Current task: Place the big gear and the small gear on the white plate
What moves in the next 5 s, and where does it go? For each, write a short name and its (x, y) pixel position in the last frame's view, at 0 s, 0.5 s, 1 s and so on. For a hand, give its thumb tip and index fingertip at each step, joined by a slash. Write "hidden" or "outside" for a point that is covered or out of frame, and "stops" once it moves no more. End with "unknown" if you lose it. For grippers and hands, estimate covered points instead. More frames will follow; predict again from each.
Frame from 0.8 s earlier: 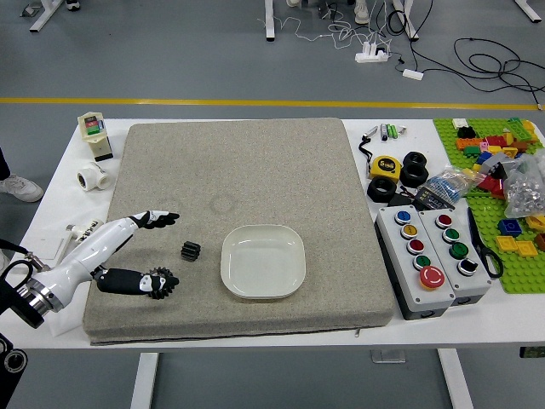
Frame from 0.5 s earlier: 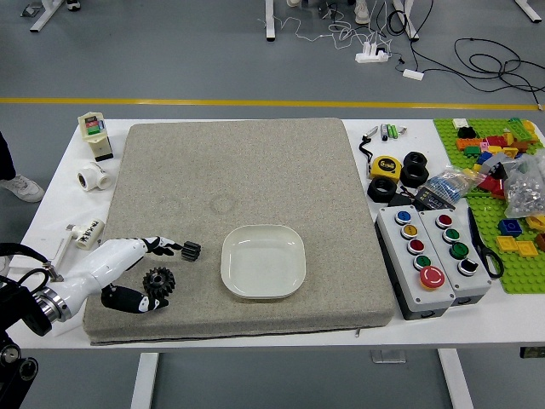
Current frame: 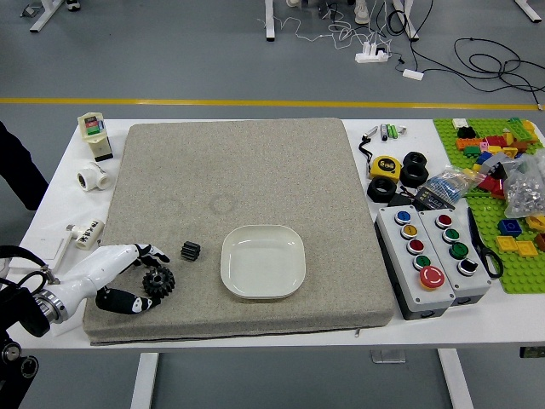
big black gear: (159, 282) (159, 274) (189, 246) (241, 241) (260, 253) (256, 259) stops
small black gear: (191, 251) (191, 251) hidden (191, 251) (191, 251) (191, 251) (191, 251) (189, 253) (192, 242) (226, 244) (253, 261)
white five-fingered robot hand: (158, 301)/(168, 261) (159, 291)/(167, 255) (188, 264)/(197, 229) (237, 259)/(252, 224) (249, 263)/(267, 214) (230, 262)/(248, 196) (192, 266)/(212, 230) (186, 261)/(199, 242) (189, 250)/(202, 233) (222, 253)/(236, 236) (252, 274)/(274, 241)

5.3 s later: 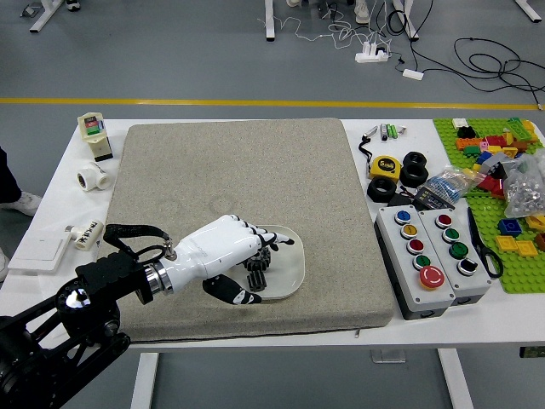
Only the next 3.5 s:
white five-fingered robot hand: (260, 299)/(292, 242) (243, 236)/(249, 159) (196, 191)/(186, 161) (149, 158)/(148, 154) (128, 157)/(123, 151) (116, 158)/(113, 152) (112, 158)/(108, 153) (111, 157)/(106, 153)

